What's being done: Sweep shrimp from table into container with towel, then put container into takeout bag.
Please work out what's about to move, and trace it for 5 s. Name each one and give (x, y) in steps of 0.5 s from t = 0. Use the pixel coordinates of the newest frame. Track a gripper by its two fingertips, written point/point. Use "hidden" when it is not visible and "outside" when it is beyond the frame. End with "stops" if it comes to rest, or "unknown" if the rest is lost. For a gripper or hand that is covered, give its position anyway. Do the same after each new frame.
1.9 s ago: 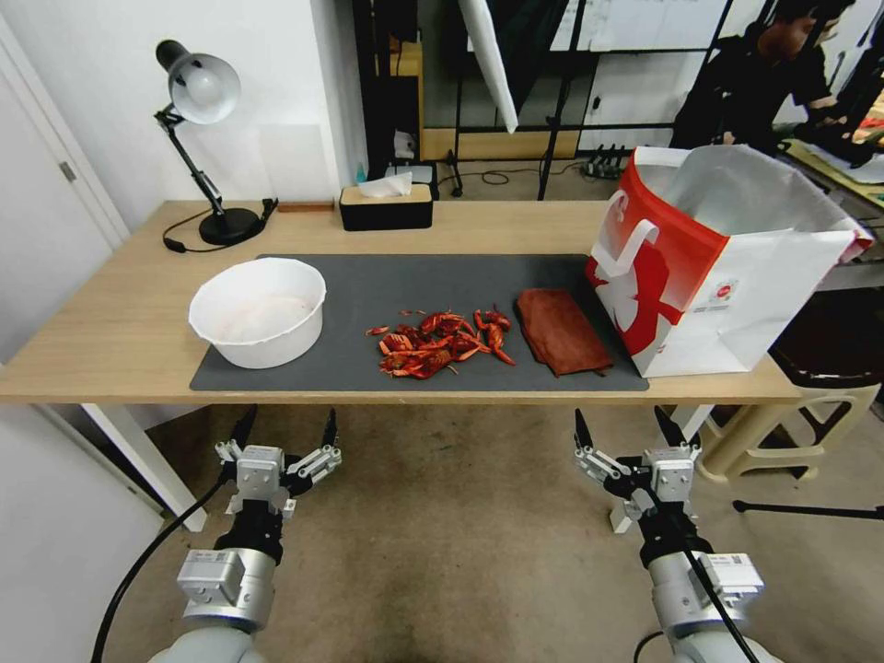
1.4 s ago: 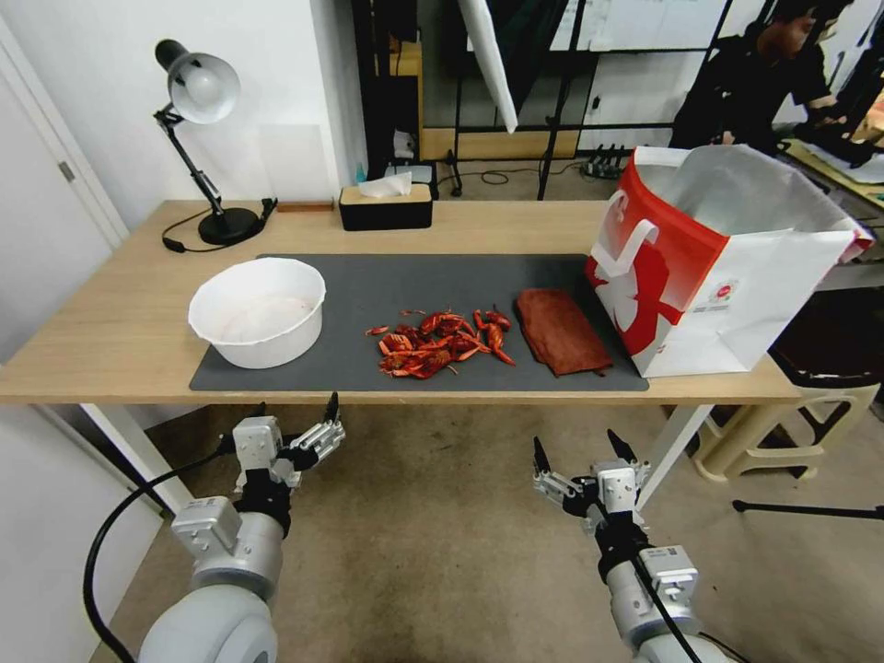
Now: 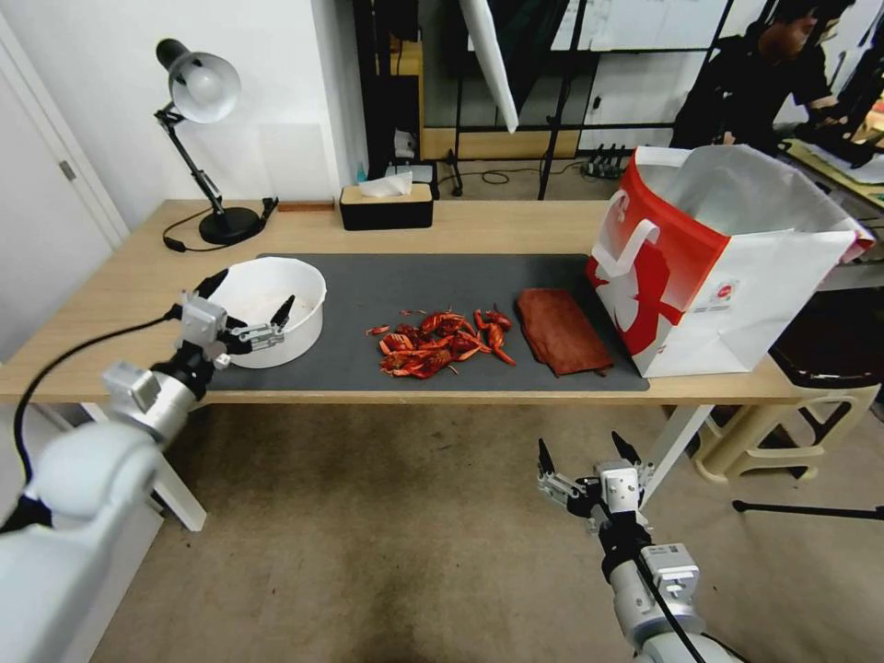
white plastic container: (258, 312) (258, 312) (258, 312) (258, 312) (262, 309) (265, 307) (264, 300) (260, 301) (304, 394) (348, 487) (373, 499)
robot's left gripper: (232, 272)/(292, 300) (249, 269)/(275, 328) (236, 300)/(239, 361) (250, 307)/(236, 365) (265, 319)/(241, 373) (260, 340)/(249, 363) (251, 357)/(251, 357) (241, 363)/(241, 364) (294, 459)/(294, 459) (304, 525)/(304, 525) (324, 525)/(324, 525)
robot's right gripper: (613, 434)/(542, 441) (608, 440)/(538, 447) (591, 447)/(524, 456) (586, 452)/(519, 462) (587, 457)/(520, 468) (582, 461)/(516, 474) (577, 464)/(510, 477) (577, 463)/(510, 477) (590, 459)/(522, 470) (597, 455)/(528, 466) (619, 436)/(545, 445)

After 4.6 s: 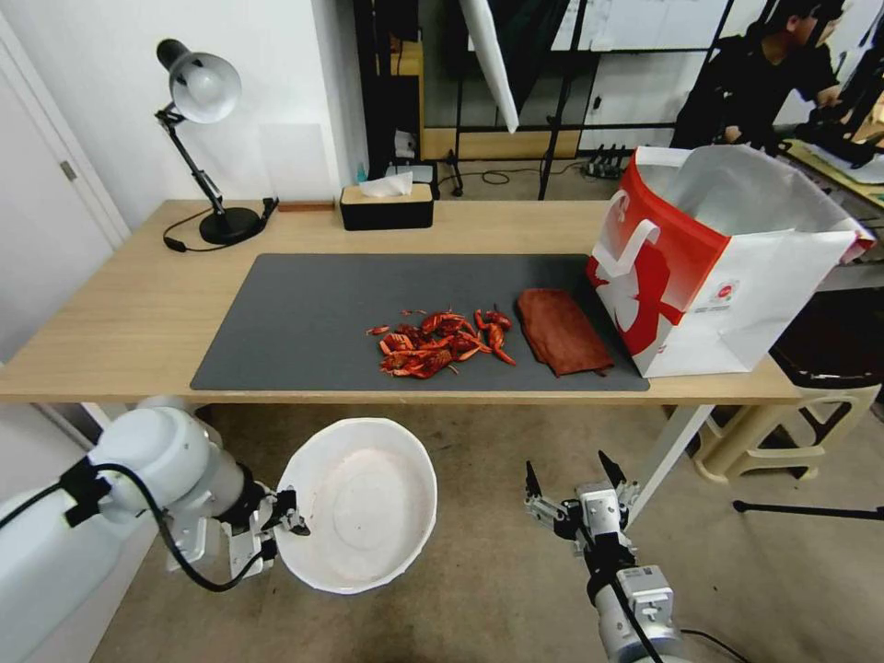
white plastic container: (356, 506) (377, 497) (389, 477) (396, 468) (399, 465) (398, 463) (400, 466) (402, 467) (408, 467) (432, 467) (455, 466)
reddish-brown towel: (562, 331) (562, 331) (562, 331) (562, 331) (562, 331) (562, 331) (561, 330) (556, 324) (556, 317) (555, 296) (548, 303)
robot's left gripper: (304, 530)/(304, 530) (326, 524)/(326, 524) (341, 500)/(341, 500) (348, 493)/(348, 493) (352, 487)/(352, 488) (351, 489)/(351, 489) (353, 492)/(353, 492) (356, 493)/(356, 493) (362, 494)/(361, 494) (384, 490)/(383, 490) (407, 484)/(406, 484)
robot's right gripper: (600, 453)/(530, 464) (626, 429)/(549, 437) (610, 365)/(536, 380) (585, 345)/(523, 360) (591, 324)/(532, 336) (602, 323)/(547, 327) (595, 335)/(542, 335) (578, 338)/(552, 338) (568, 318)/(564, 318) (571, 305)/(567, 305) (567, 307)/(564, 308)

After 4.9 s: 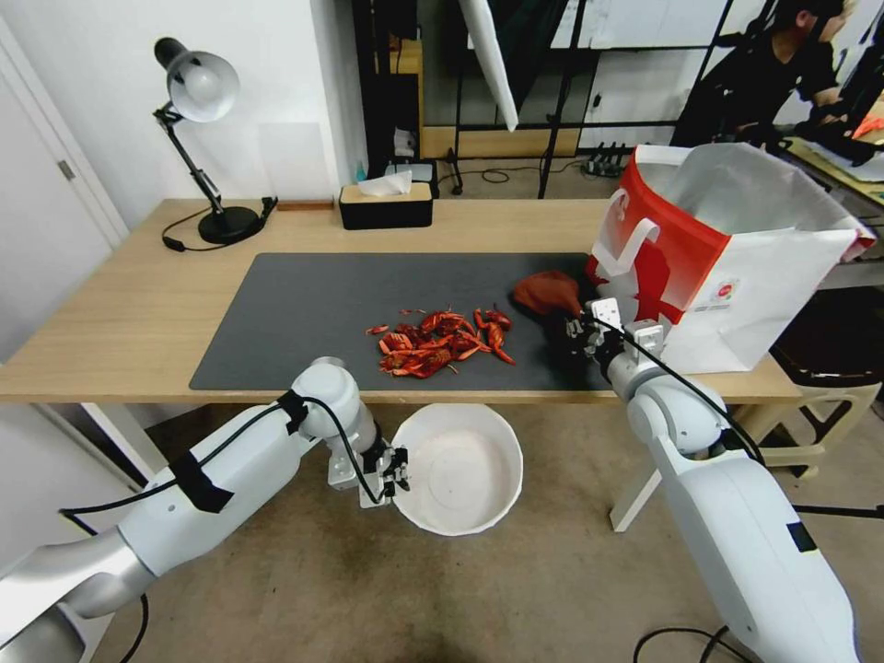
white plastic container: (456, 468) (452, 458) (447, 447) (444, 440) (443, 440) (441, 440) (439, 442) (437, 443) (432, 443) (428, 443) (423, 447)
reddish-brown towel: (552, 301) (532, 311) (512, 321) (496, 332) (486, 342) (478, 351) (471, 357) (464, 363) (462, 376) (460, 384) (470, 353)
pile of red shrimp: (441, 343) (439, 343) (437, 344) (434, 346) (427, 351) (420, 355) (414, 360) (407, 365) (405, 375) (403, 383) (401, 384)
robot's left gripper: (406, 486)/(405, 486) (400, 471)/(400, 471) (395, 461)/(395, 461) (396, 459)/(396, 459) (393, 459)/(393, 459) (393, 457)/(393, 457) (393, 458)/(393, 458) (389, 458)/(389, 458) (380, 462)/(380, 462) stops
robot's right gripper: (570, 308)/(566, 309) (545, 310)/(541, 311) (527, 329)/(523, 330) (506, 358)/(502, 359) (499, 369)/(495, 371) (491, 378)/(487, 380) (480, 385)/(476, 387) (477, 398)/(473, 400) (472, 422)/(468, 423) (474, 417)/(470, 419) (495, 362)/(490, 363)

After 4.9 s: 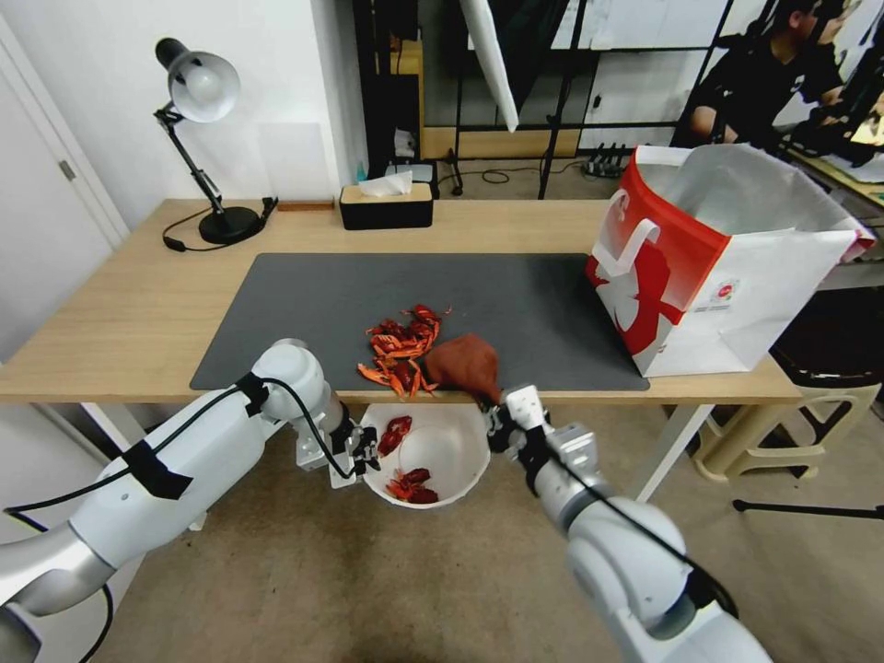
white plastic container: (425, 446) (413, 449) (408, 448) (405, 446) (404, 443) (400, 439) (396, 438) (392, 438) (387, 438) (384, 440) (377, 443)
reddish-brown towel: (466, 369) (490, 287) (490, 294) (479, 309) (454, 329) (433, 342) (423, 354) (417, 366) (413, 375) (415, 370) (438, 321)
pile of red shrimp: (402, 384) (399, 385) (397, 385) (396, 385) (391, 387) (378, 390) (372, 399) (367, 410) (364, 416) stops
robot's left gripper: (376, 466)/(376, 466) (368, 469)/(368, 469) (361, 470)/(361, 470) (360, 469)/(360, 469) (358, 463)/(358, 463) (354, 461)/(354, 461) (352, 457)/(352, 457) (349, 459)/(349, 459) (343, 461)/(343, 461) (341, 464)/(341, 464) (331, 469)/(331, 469)
robot's right gripper: (488, 387)/(483, 389) (506, 311)/(502, 312) (510, 287)/(506, 288) (497, 334)/(494, 336) (462, 357)/(459, 359) (442, 374)/(438, 376) (437, 381)/(434, 383) (425, 394)/(421, 396) (427, 409)/(424, 411) (425, 405)/(421, 407) (452, 332)/(448, 333)

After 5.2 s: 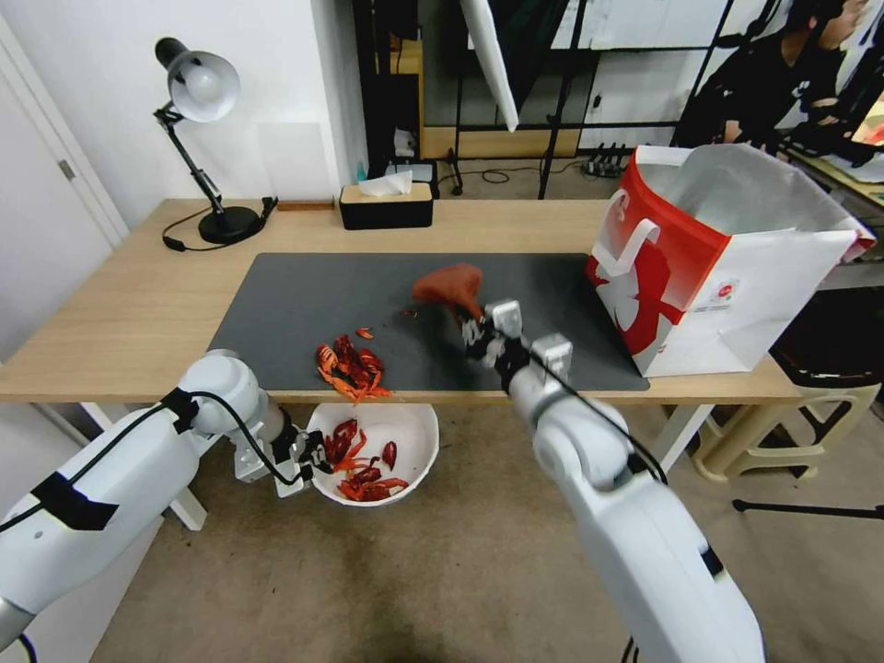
white plastic container: (373, 445) (362, 443) (359, 439) (352, 435) (348, 434) (347, 431) (347, 428) (348, 425) (344, 425) stops
reddish-brown towel: (452, 291) (450, 275) (417, 296) (388, 304) (365, 316) (358, 334) (351, 349) (346, 360) (345, 369) (345, 378) (338, 391)
pile of red shrimp: (356, 420) (351, 420) (349, 417) (348, 414) (347, 413) (344, 414) (341, 421) (339, 431) (337, 439) stops
robot's left gripper: (328, 470)/(328, 470) (318, 470)/(318, 470) (316, 466)/(316, 466) (311, 461)/(311, 462) (308, 460)/(308, 460) (310, 457)/(309, 458) (307, 454)/(307, 454) (306, 452)/(306, 452) (301, 449)/(301, 449) stops
robot's right gripper: (465, 305)/(460, 306) (460, 284)/(456, 285) (431, 314)/(428, 316) (405, 328)/(402, 330) (385, 342)/(382, 344) (381, 360)/(378, 363) (376, 374)/(374, 377) (374, 384)/(371, 387) (372, 395)/(370, 399) (375, 400)/(373, 404) (362, 420)/(359, 423)

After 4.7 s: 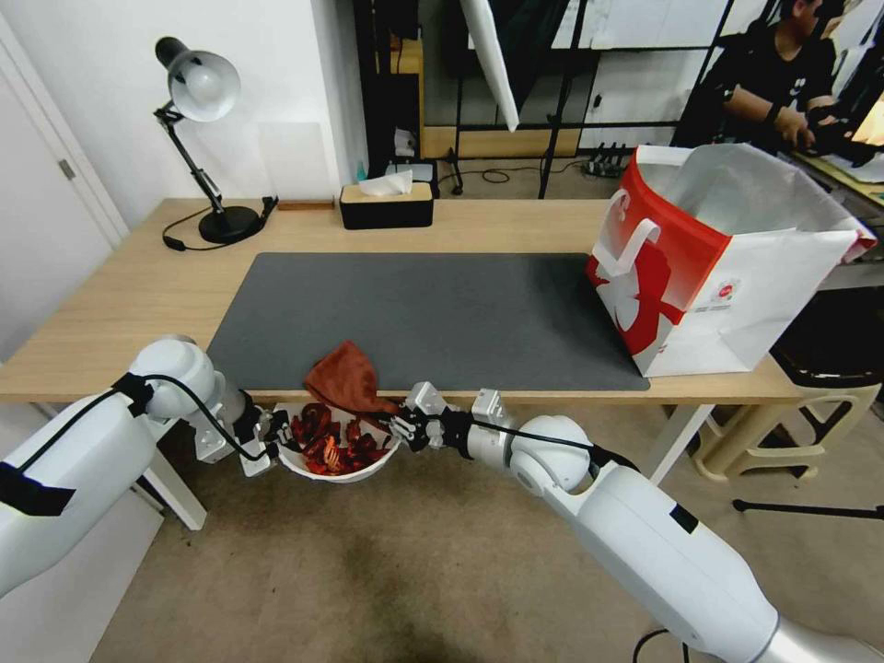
white plastic container: (338, 425) (338, 425) (342, 429) (343, 434) (344, 436) (349, 457) (356, 482) (362, 507) (379, 465) (373, 341) (420, 267)
reddish-brown towel: (347, 383) (331, 396) (427, 305) (493, 305) (506, 328) stops
pile of red shrimp: (334, 443) (333, 445) (336, 447) (337, 451) (338, 453) (345, 474) (353, 500) (360, 527) (380, 485) (371, 373) (415, 305)
robot's left gripper: (297, 448)/(297, 448) (296, 448)/(296, 448) (299, 456)/(299, 456) (298, 460)/(298, 460) (300, 461)/(299, 462) (303, 473)/(303, 473) (298, 493)/(298, 493) (309, 535)/(309, 535) (335, 493)/(334, 493) (337, 378)/(337, 379) (387, 327)/(387, 327)
robot's right gripper: (374, 407)/(372, 411) (357, 419)/(354, 422) (433, 305)/(430, 306) (514, 313)/(504, 314) (543, 319)/(503, 320) (568, 311)/(509, 318) (583, 367)/(520, 381) (579, 412)/(517, 423) (570, 432)/(509, 443) (561, 430)/(499, 442) (557, 430)/(495, 442)

